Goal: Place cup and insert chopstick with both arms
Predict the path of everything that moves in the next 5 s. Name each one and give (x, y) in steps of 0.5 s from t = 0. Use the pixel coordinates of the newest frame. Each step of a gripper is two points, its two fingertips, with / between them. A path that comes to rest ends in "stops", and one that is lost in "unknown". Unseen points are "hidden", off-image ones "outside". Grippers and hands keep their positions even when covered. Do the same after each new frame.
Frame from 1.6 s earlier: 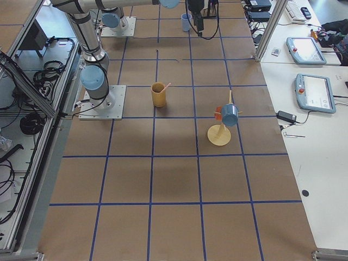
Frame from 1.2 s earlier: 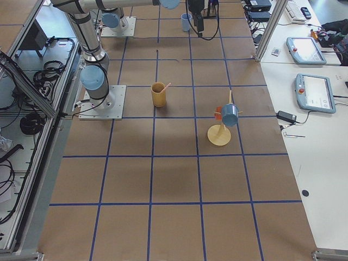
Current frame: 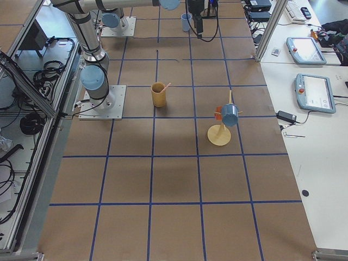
robot's right gripper: (197, 28)/(199, 38) (195, 27)/(196, 37) (187, 36)/(187, 45) (183, 33)/(182, 44) (180, 47)/(176, 57) (173, 66)/(167, 76) (171, 74)/(164, 83) (171, 80)/(164, 89) (171, 83)/(165, 90) (169, 85)/(166, 89) (169, 86)/(167, 88)

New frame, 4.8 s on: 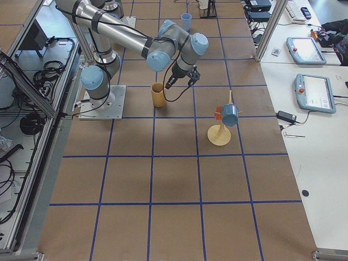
pink chopstick: (162, 91) (162, 91) (162, 91) (162, 91) (162, 88) (162, 86) (165, 81) (169, 74) (172, 69) (175, 65) (177, 61)
robot's left gripper: outside outside outside outside outside outside outside outside (185, 3)/(187, 10) (185, 8)/(186, 14) (186, 13)/(186, 17)
robot's right gripper: (169, 85)/(167, 88) (169, 86)/(167, 88) (169, 85)/(168, 86) (171, 81)/(170, 82) (171, 79)/(170, 80) (172, 76)/(171, 77) (172, 72)/(172, 73) (176, 64)/(175, 65) (182, 55)/(181, 56) (184, 50)/(183, 51) (184, 49)/(183, 50)

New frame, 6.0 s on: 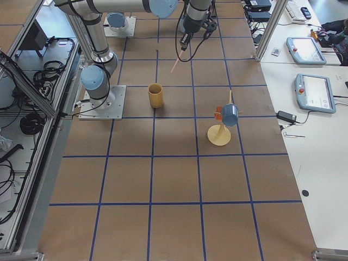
light blue cup: (186, 23) (190, 42) (192, 51) stops
pink chopstick: (177, 61) (177, 61) (180, 58) (186, 53) (191, 48) (193, 43) (193, 40) (192, 36) (192, 41) (192, 44) (192, 47)
robot's left gripper: (185, 24)/(185, 24) (188, 38)/(189, 38) (191, 46)/(191, 46) (190, 46)/(191, 46) (192, 38)/(194, 42) (192, 13)/(193, 17) outside outside stops
robot's right gripper: (184, 49)/(183, 50) (184, 49)/(183, 50) (185, 49)/(184, 50) (189, 44)/(188, 45) (196, 35)/(196, 36) (198, 30)/(197, 31) (197, 25)/(196, 26) (194, 25)/(193, 26) (195, 25)/(191, 29) (198, 25)/(190, 34) (194, 29)/(190, 38)

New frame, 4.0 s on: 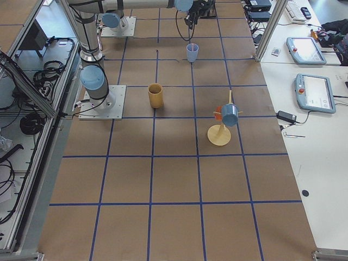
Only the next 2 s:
pink chopstick: (192, 40) (192, 44) (192, 47) (192, 50) (192, 51)
robot's right gripper: (195, 25)/(191, 29) (198, 25)/(190, 33) (194, 29)/(190, 38) (189, 34)/(190, 44) (183, 36)/(185, 46)

